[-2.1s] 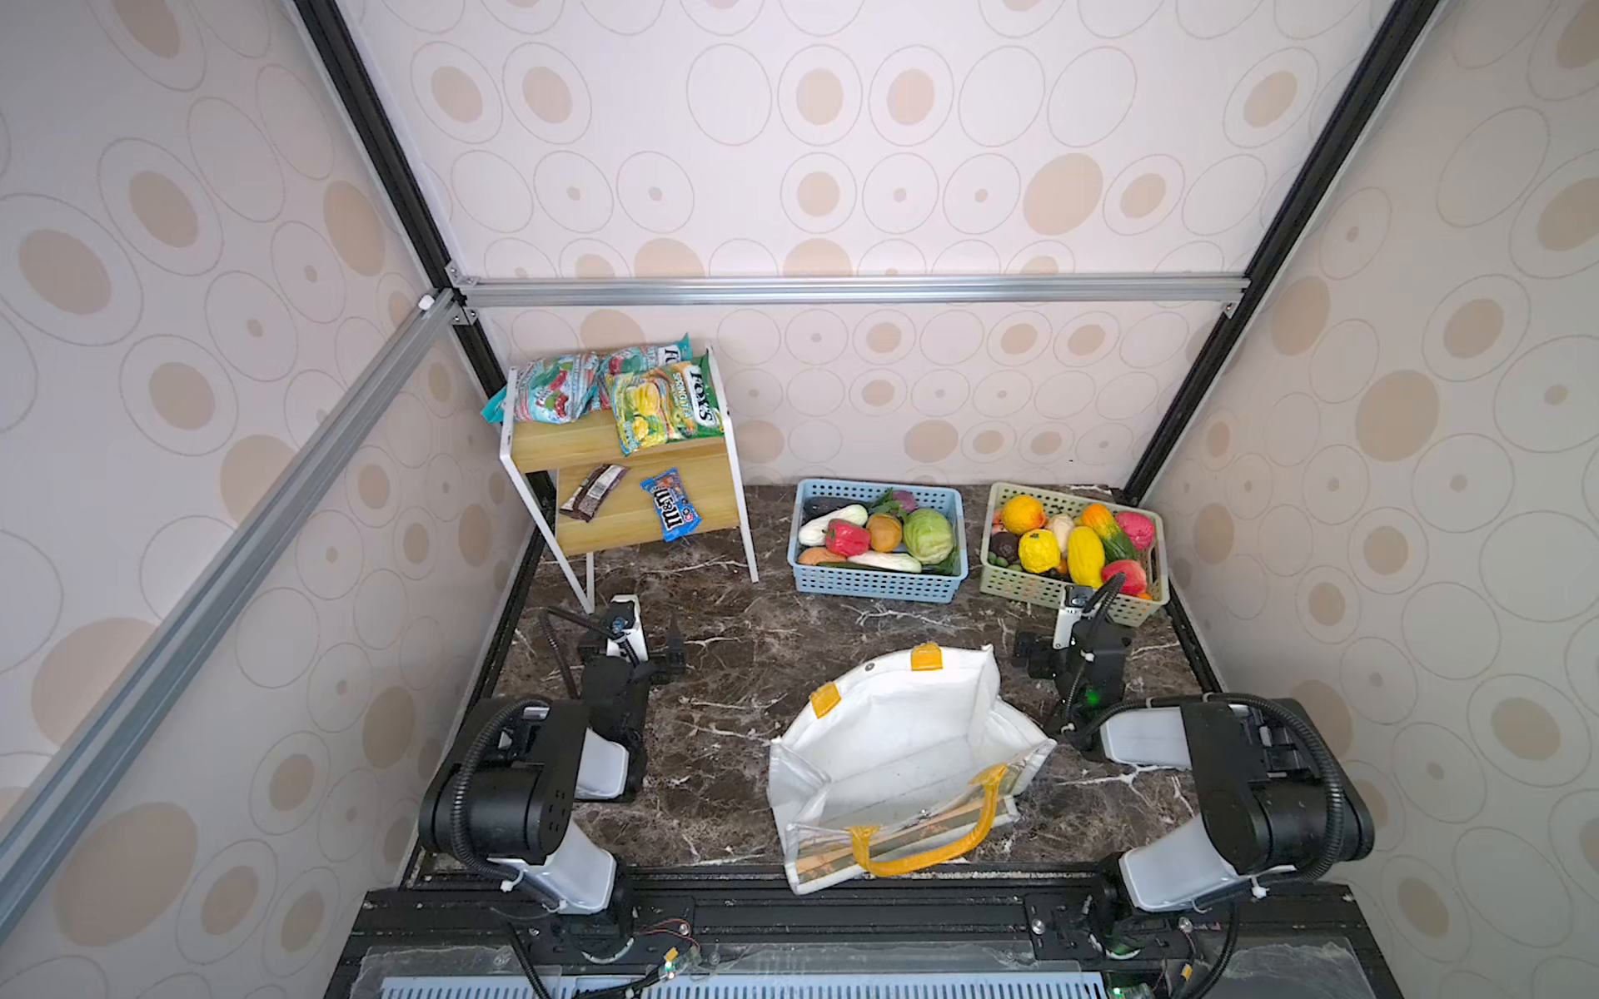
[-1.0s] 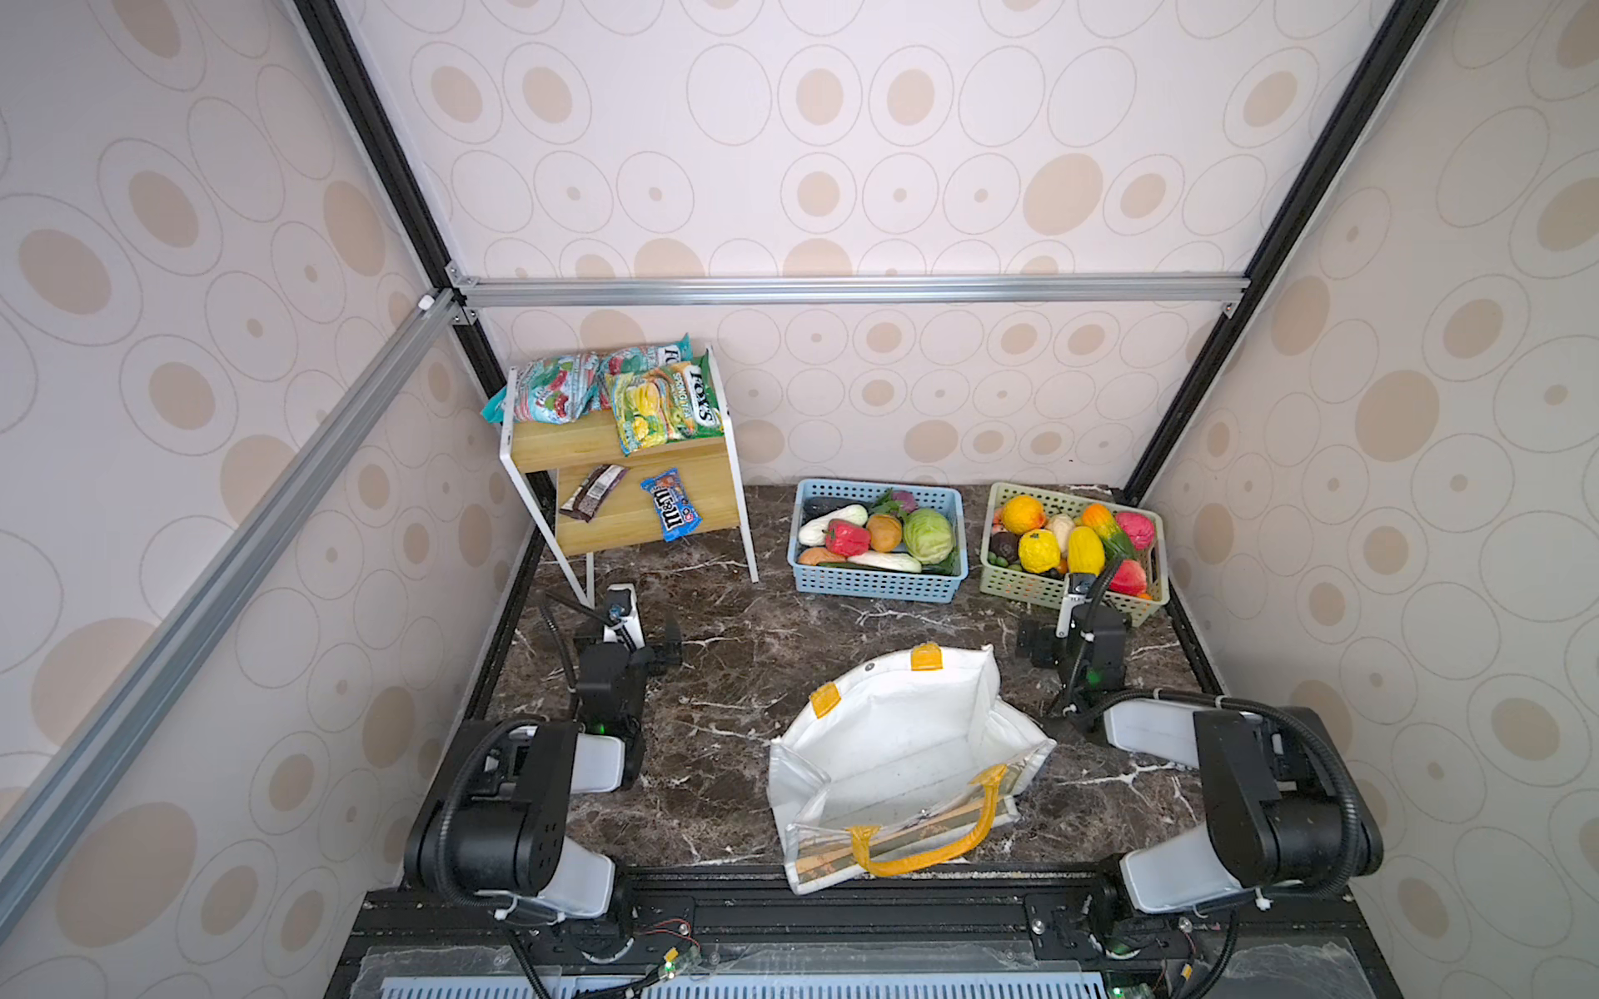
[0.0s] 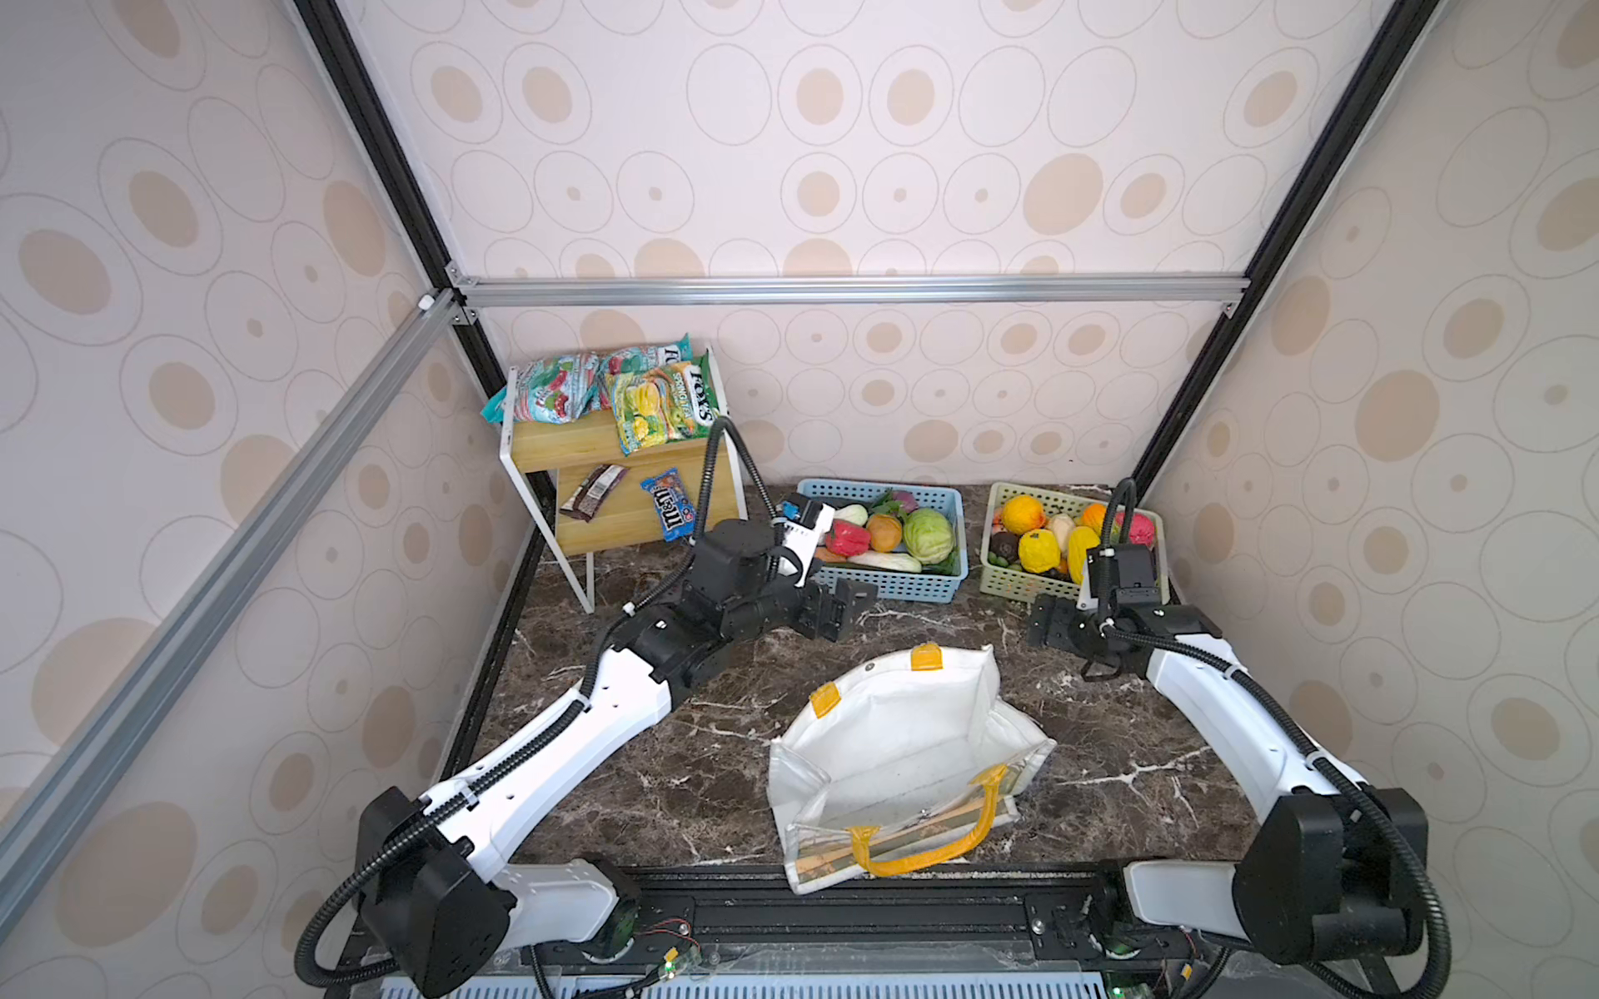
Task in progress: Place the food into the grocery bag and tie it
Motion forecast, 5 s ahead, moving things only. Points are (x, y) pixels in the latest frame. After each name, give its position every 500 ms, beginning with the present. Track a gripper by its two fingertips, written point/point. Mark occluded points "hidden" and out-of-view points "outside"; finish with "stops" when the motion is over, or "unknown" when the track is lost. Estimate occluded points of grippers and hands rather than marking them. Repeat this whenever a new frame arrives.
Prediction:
white grocery bag with yellow handles: (902, 764) (902, 764) (902, 760) (859, 714) (805, 691) (779, 689) stops
left gripper: (849, 599)/(837, 637) (909, 674)/(879, 709) (897, 672)/(882, 693) (836, 640)/(828, 656) (766, 623)/(760, 640) (732, 622)/(729, 639) (731, 612)/(731, 639) (738, 599)/(741, 633) (742, 593)/(747, 632) stops
right gripper: (1037, 609)/(1029, 642) (1047, 627)/(1037, 664) (1045, 633)/(1037, 669) (1026, 604)/(1020, 641) (996, 569)/(993, 608) (931, 524)/(929, 562) (911, 516)/(912, 552) stops

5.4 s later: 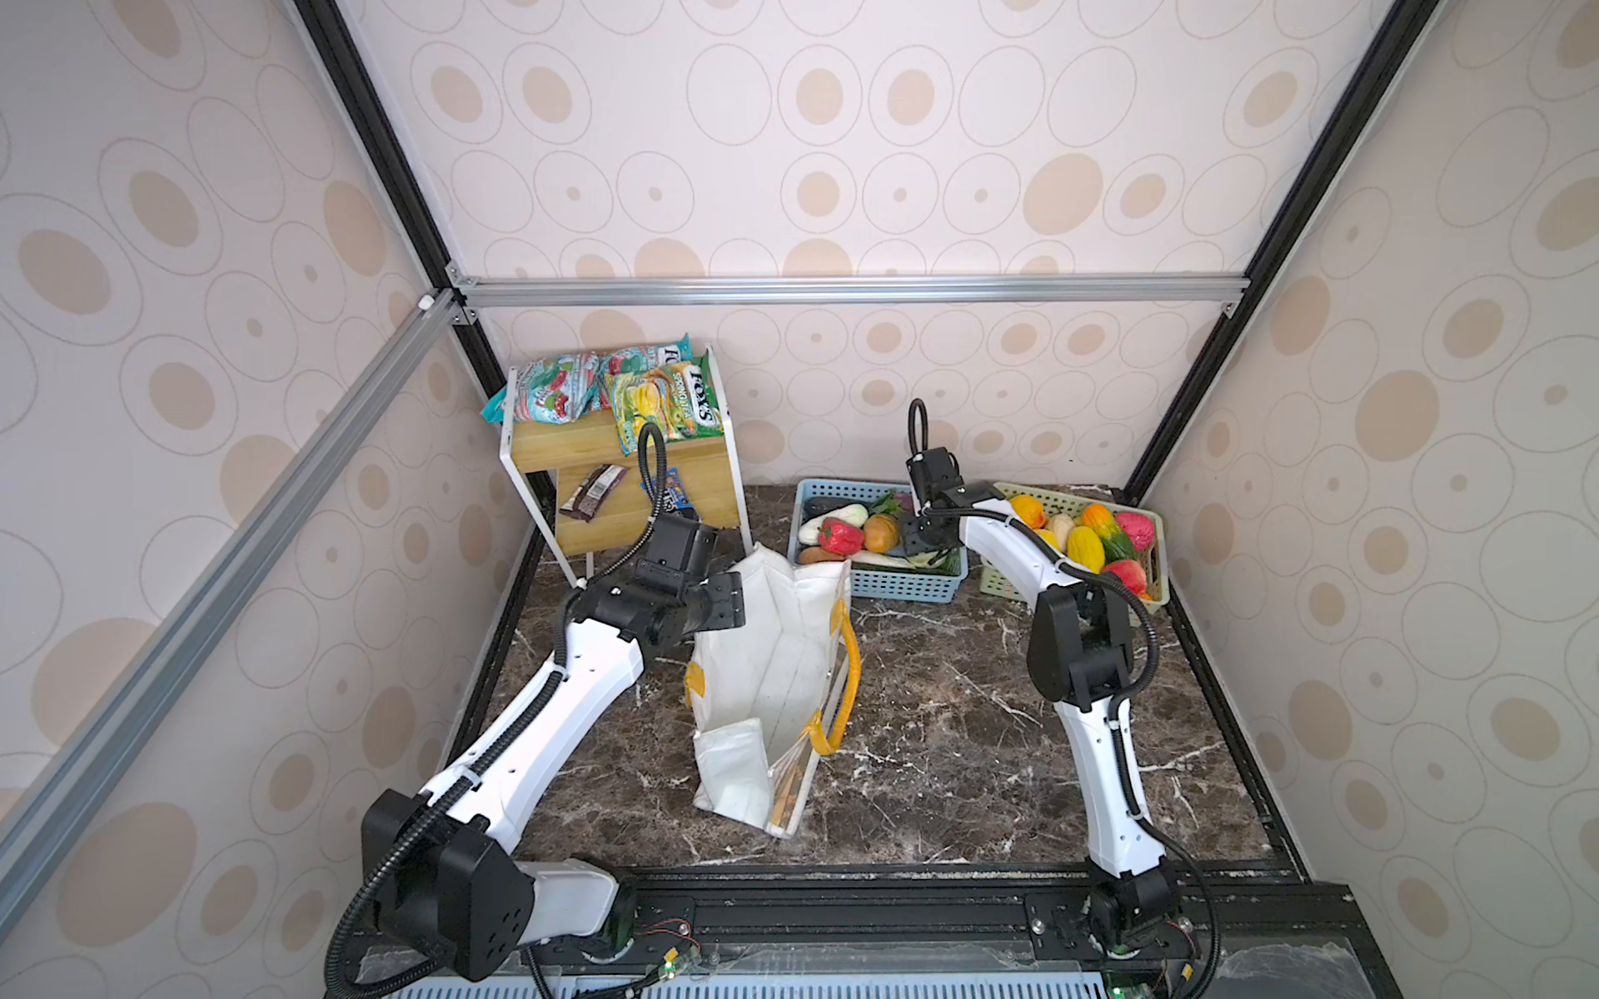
white grocery bag with yellow handles: (772, 689) (772, 689) (772, 689) (772, 689) (772, 689) (772, 689) (772, 689) (774, 689) (786, 689) (801, 689) (815, 686)
green cabbage: (924, 537) (928, 532) (924, 529) (903, 529) (882, 529) (830, 561) (782, 604) (780, 631) (791, 643) (806, 650) (817, 654)
left gripper: (737, 582)/(742, 624) (735, 583)/(736, 625) (732, 587)/(732, 629) (731, 595)/(731, 634) (729, 602)/(729, 639) (729, 602)/(729, 639) (725, 602)/(722, 642) (725, 604)/(724, 640) (730, 608)/(728, 642) (738, 612)/(732, 645) (743, 616)/(735, 647)
right gripper: (902, 522)/(909, 554) (911, 513)/(916, 546) (910, 509)/(917, 545) (894, 513)/(903, 554) (877, 517)/(890, 562) (827, 552)/(842, 599) (780, 597)/(797, 642) (777, 622)/(793, 665) (783, 630)/(797, 671) stops

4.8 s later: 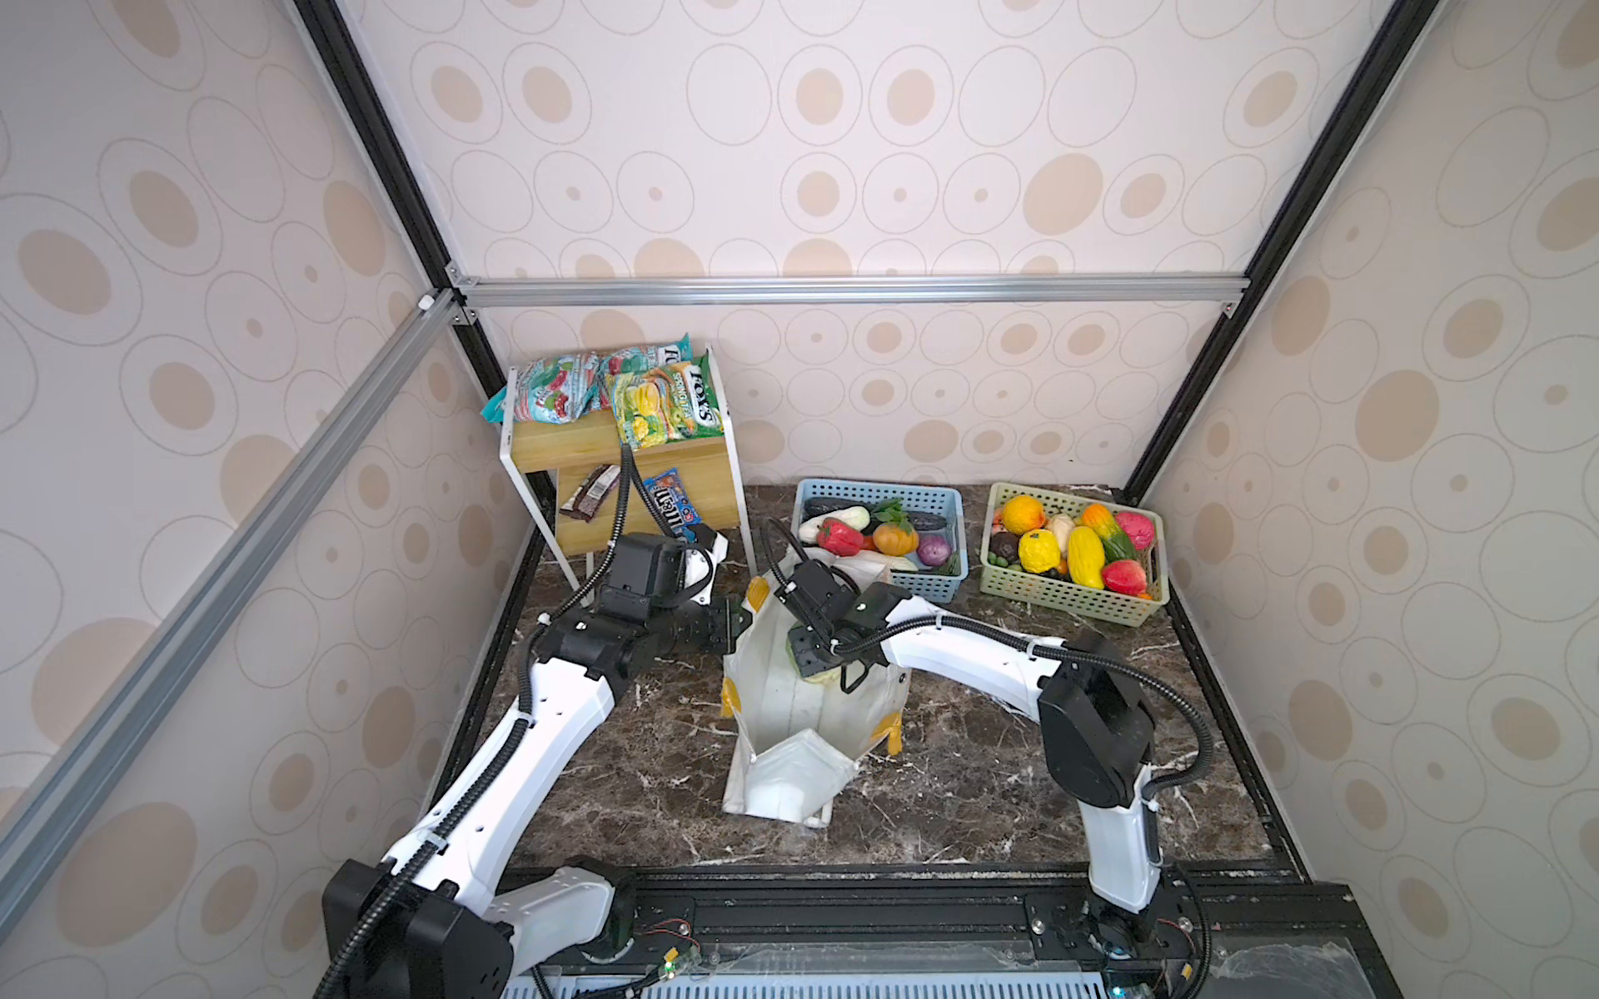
right gripper: (795, 637)/(807, 674) (789, 635)/(798, 676) (785, 632)/(794, 676) (786, 618)/(797, 662) (812, 578)/(823, 619) (892, 535)/(898, 575) (955, 524)/(957, 564) (961, 528)/(962, 567) (953, 535)/(956, 571) (950, 540)/(952, 572) (953, 556)/(955, 586)

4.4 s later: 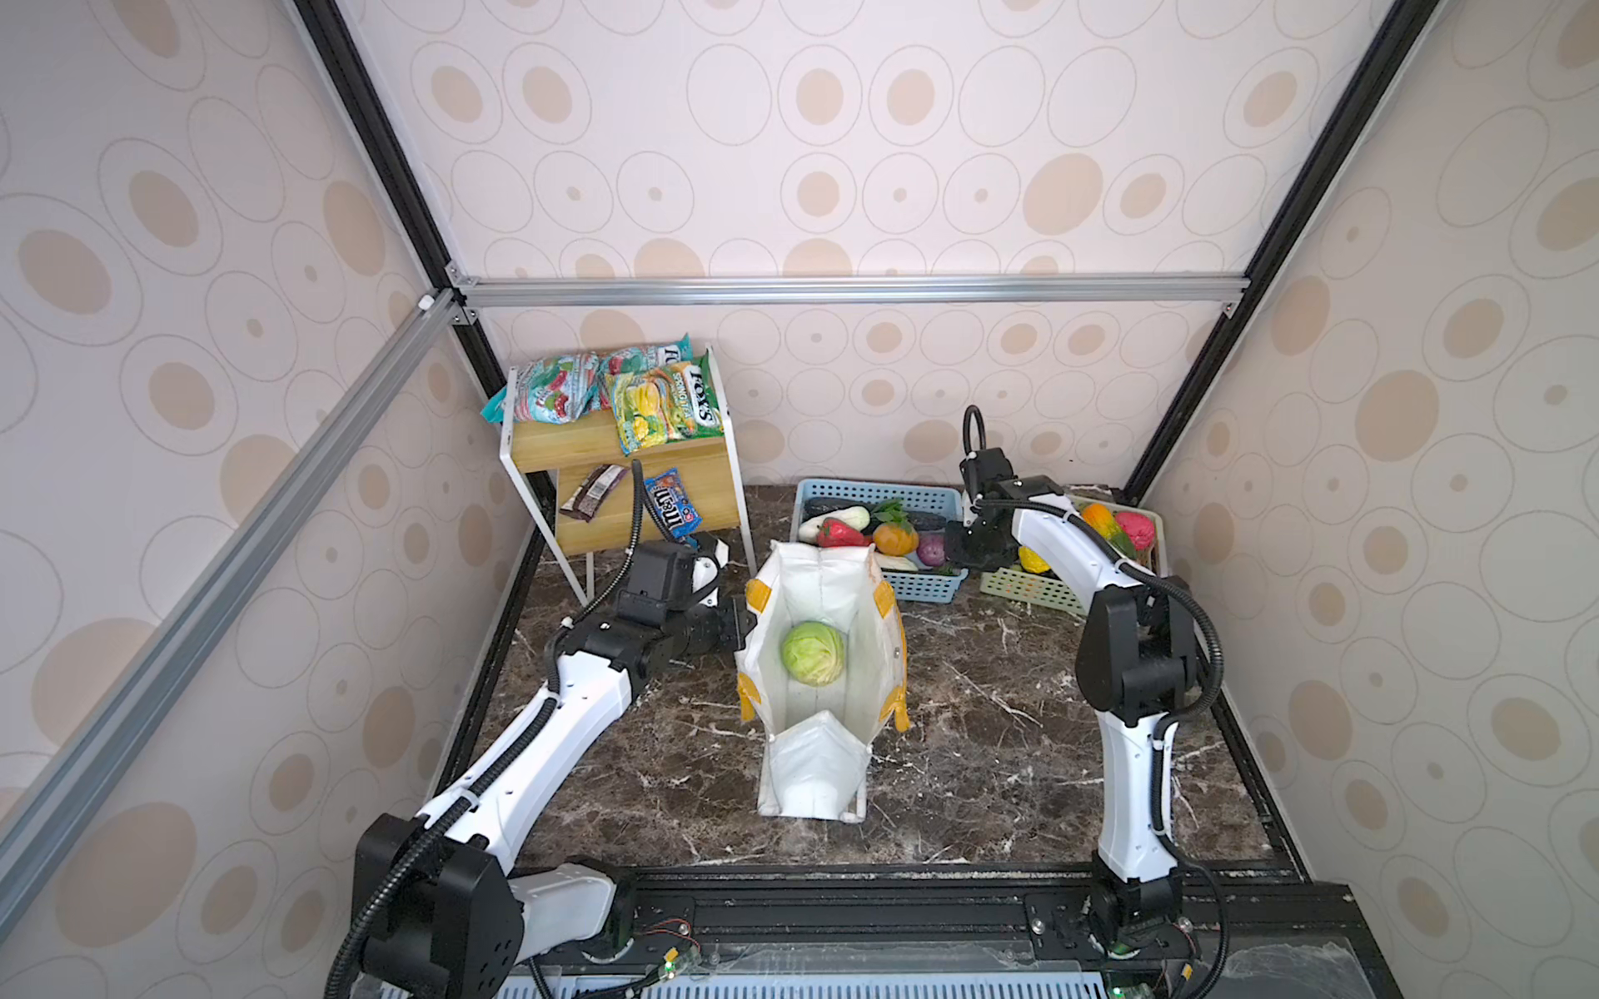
green cabbage: (815, 652) (815, 652) (815, 652) (800, 650) (777, 647) stops
round orange-brown vegetable: (894, 539) (900, 549) (906, 558) (904, 565) (899, 569) (899, 569) (900, 570) (901, 571) (902, 572) (902, 572) (902, 558)
left gripper: (755, 617)/(742, 642) (751, 617)/(741, 641) (748, 617)/(740, 640) (733, 621)/(729, 643) (715, 627)/(715, 649) (717, 627)/(717, 649) (721, 624)/(721, 647) stops
right gripper: (949, 537)/(952, 569) (953, 553)/(954, 583) (956, 569)/(956, 597) (949, 571)/(949, 599) (937, 564)/(937, 594) (907, 519)/(909, 557) (897, 529)/(900, 565) (887, 539)/(890, 573) (880, 547)/(882, 579) (882, 549)/(882, 579) (884, 535)/(882, 563)

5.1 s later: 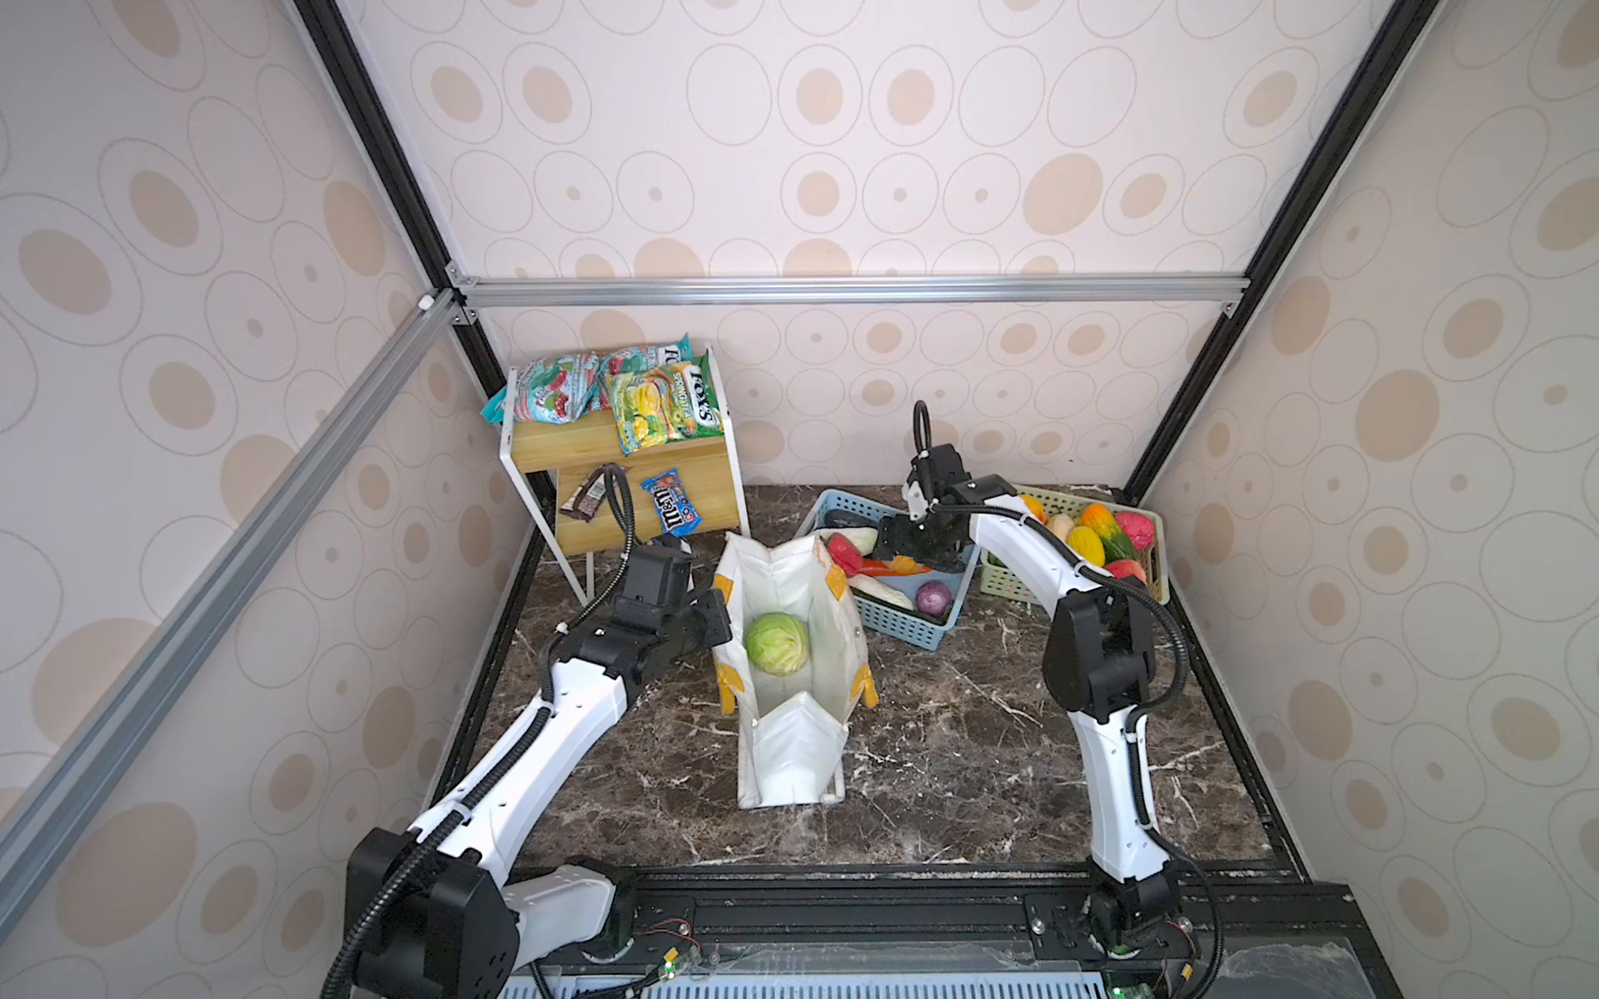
round orange-brown vegetable: (902, 554) (910, 533) (895, 535) (859, 567) (813, 619) (796, 651) (795, 675) (797, 697) hidden hidden hidden
right gripper: (884, 532)/(882, 559) (892, 510)/(890, 540) (878, 518)/(880, 548) (842, 554)/(849, 585) (798, 607)/(810, 639) (781, 639)/(795, 671) (780, 663)/(792, 695) (780, 689)/(793, 719) (781, 695)/(798, 725) (777, 695)/(796, 727) (771, 679)/(788, 715)

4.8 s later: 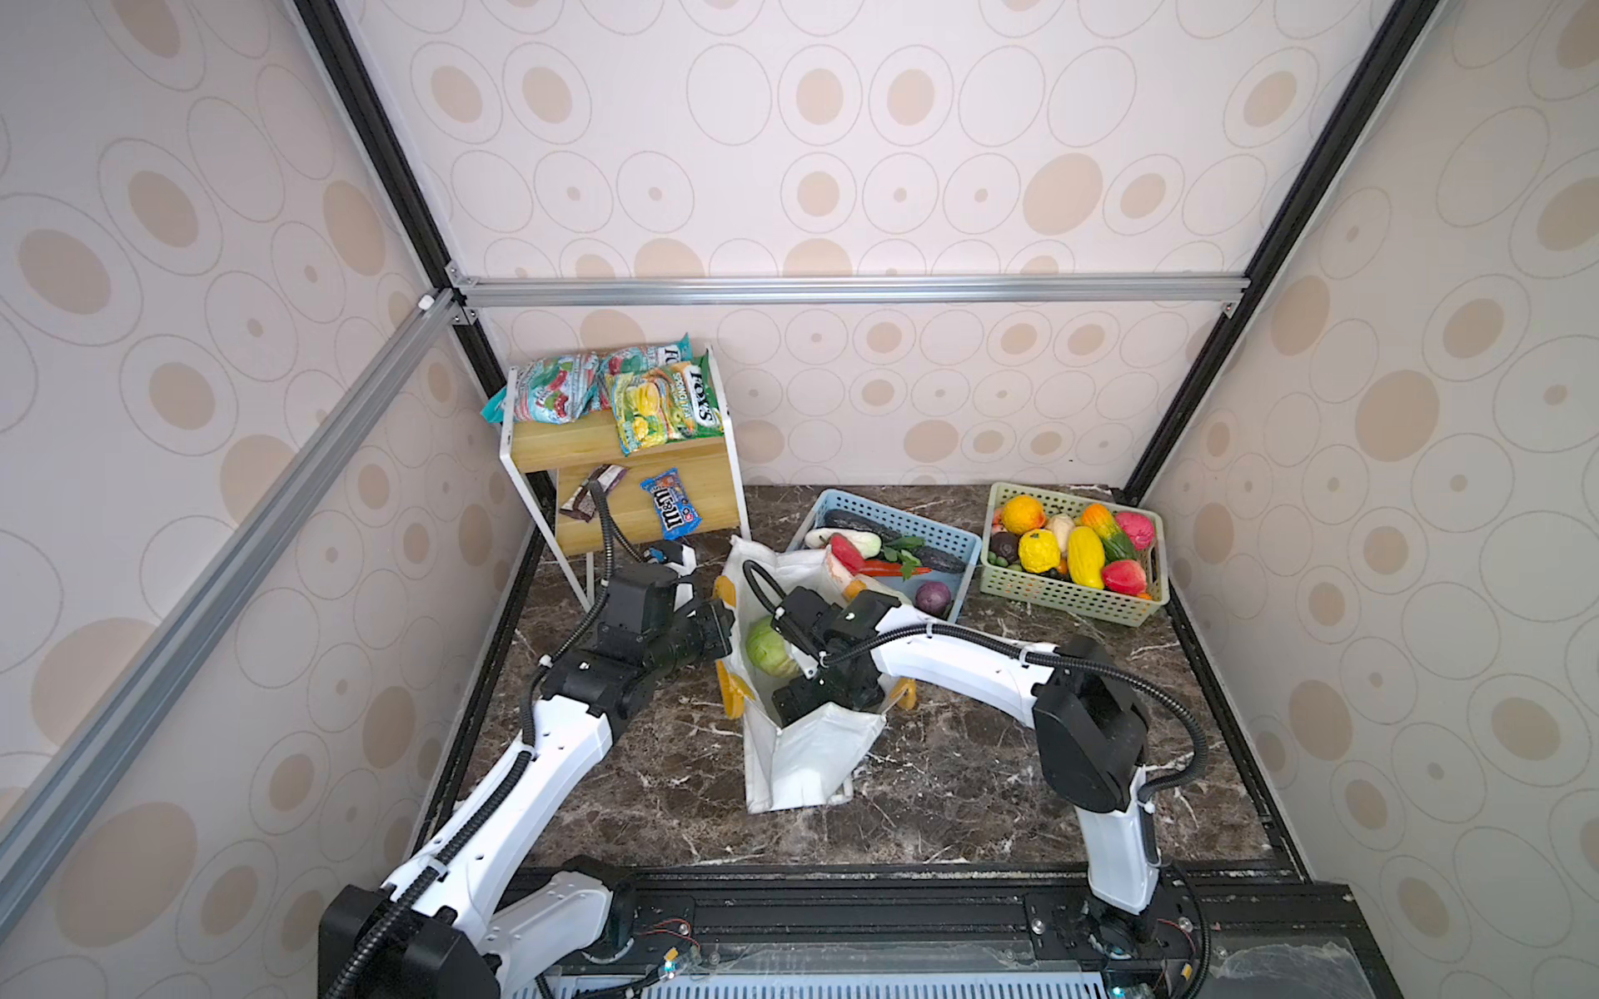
right gripper: (772, 692)/(790, 727) (770, 660)/(785, 698) (767, 628)/(780, 670) (791, 584)/(803, 626) (836, 546)/(846, 586) (882, 533)/(892, 572) (884, 538)/(895, 576) (884, 545)/(896, 583) (886, 554)/(899, 592) (890, 567)/(904, 604) (890, 572)/(904, 607)

